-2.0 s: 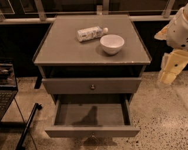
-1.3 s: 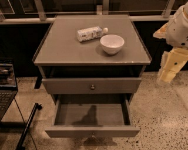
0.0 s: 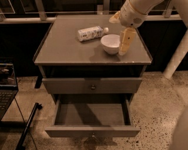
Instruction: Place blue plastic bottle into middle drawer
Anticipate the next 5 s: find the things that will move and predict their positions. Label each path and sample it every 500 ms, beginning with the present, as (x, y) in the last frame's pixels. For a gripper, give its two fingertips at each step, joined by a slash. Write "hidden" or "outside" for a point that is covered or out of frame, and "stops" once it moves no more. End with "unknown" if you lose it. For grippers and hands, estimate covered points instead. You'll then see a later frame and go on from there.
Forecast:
robot gripper with yellow fingers: (121, 54)/(110, 21) (106, 45)/(95, 13) (102, 43)/(92, 11) (102, 43)/(93, 11) (99, 41)/(89, 10) (96, 40)/(86, 9) (93, 39)/(83, 8) (91, 42)/(81, 12) (90, 45)/(79, 17) (88, 48)/(77, 22) (88, 49)/(77, 23)

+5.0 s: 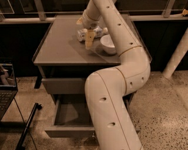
clear plastic bottle with blue and white label: (91, 34) (91, 34) (91, 34) (91, 34) (91, 34) (91, 34) (92, 35) (92, 35) (92, 34) (90, 35) (88, 37)
robot gripper with yellow fingers: (88, 49)/(77, 23) (89, 48)/(78, 22) (90, 48)/(78, 23) (91, 51)/(80, 26) (91, 52)/(80, 28) (90, 49)/(81, 29) (86, 43)/(81, 30) (85, 43)/(81, 30) (85, 42)/(81, 30) (84, 42)/(80, 30) (82, 42)/(77, 30)

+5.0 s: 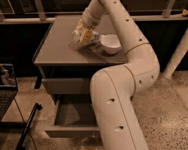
clear plastic bottle with blue and white label: (88, 37) (84, 35) (81, 25) (80, 21) (78, 16) (84, 21) (94, 30) (101, 45) (108, 61) (108, 63) (108, 69)
robot gripper with yellow fingers: (82, 42)/(77, 30) (78, 40)/(73, 26) (75, 30)/(71, 13) (72, 26)/(70, 9) (70, 23)/(68, 4) (74, 28)/(74, 8) (82, 37)/(85, 16) (89, 51)/(93, 32) (96, 64)/(101, 49) (96, 66)/(101, 51) (95, 71)/(101, 57)

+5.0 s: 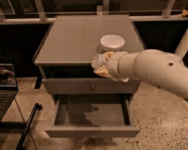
clear plastic bottle with blue and white label: (108, 69) (111, 83) (113, 95) (109, 102) (110, 106) (112, 108) (111, 110) (110, 112) (109, 112) stops
robot gripper with yellow fingers: (95, 71)/(101, 57) (98, 84)/(105, 71) (100, 94)/(108, 83) (98, 101)/(105, 91) (99, 104)/(106, 94) (101, 106)/(108, 97) (101, 107)/(108, 100) (100, 109)/(107, 102) (100, 110)/(106, 102) stops

